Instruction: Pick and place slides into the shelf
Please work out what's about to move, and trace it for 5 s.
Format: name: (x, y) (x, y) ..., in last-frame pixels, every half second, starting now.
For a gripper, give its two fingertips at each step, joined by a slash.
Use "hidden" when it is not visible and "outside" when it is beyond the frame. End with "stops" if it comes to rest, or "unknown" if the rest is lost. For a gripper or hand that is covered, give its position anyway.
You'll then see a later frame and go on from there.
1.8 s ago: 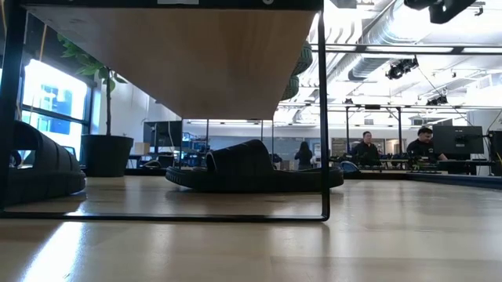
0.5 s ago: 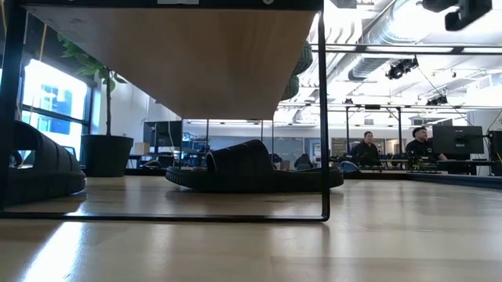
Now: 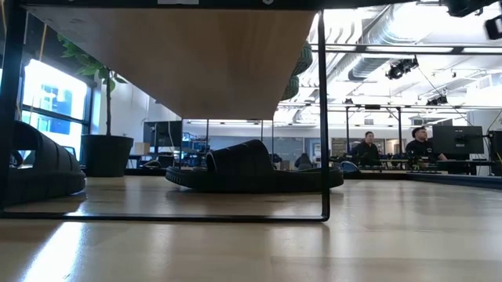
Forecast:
black slide sandal: (369, 2) (418, 21) (413, 83) (402, 119) (384, 130) (364, 138) (346, 147) (313, 151) (265, 154) (223, 154) (206, 155)
robot's right gripper: outside outside (478, 70)/(482, 75) (469, 107)/(472, 113) (475, 98)/(480, 104) (453, 112)/(459, 118) (450, 134)/(457, 140) (404, 138)/(409, 144) (367, 149)/(372, 155) (324, 145)/(329, 152) (330, 144)/(335, 152)

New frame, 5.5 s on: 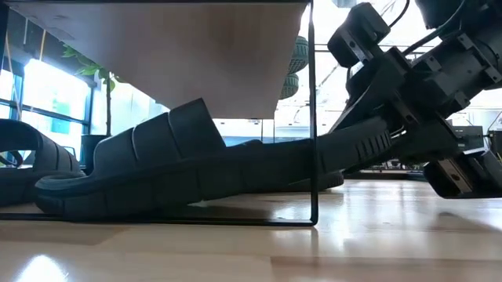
black slide sandal: (209, 165) (215, 174) (218, 178) (218, 179) (218, 179) (211, 178) (204, 176) (199, 177) stops
robot's right gripper: (330, 145)/(347, 169) (349, 159)/(376, 191) (422, 179)/(463, 217) outside (411, 182)/(411, 183) (383, 174)/(383, 174) (376, 167)/(376, 167) (388, 171)/(388, 171) (387, 142)/(387, 142) (396, 136)/(396, 136) (397, 140)/(397, 140)

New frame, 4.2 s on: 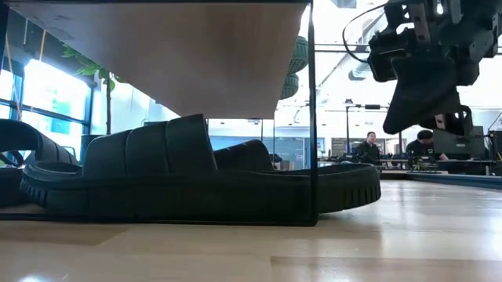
black slide sandal: (31, 168) (31, 168) (31, 168) (32, 168) (32, 168) (33, 168) (21, 140) (16, 87) hidden hidden hidden
robot's right gripper: (388, 131)/(388, 131) (400, 140)/(400, 140) (394, 141)/(394, 141) (405, 146)/(405, 146) (406, 148)/(406, 148) (406, 148)/(406, 148) (406, 147)/(406, 147) (402, 139)/(402, 139) (369, 24)/(369, 24) outside outside

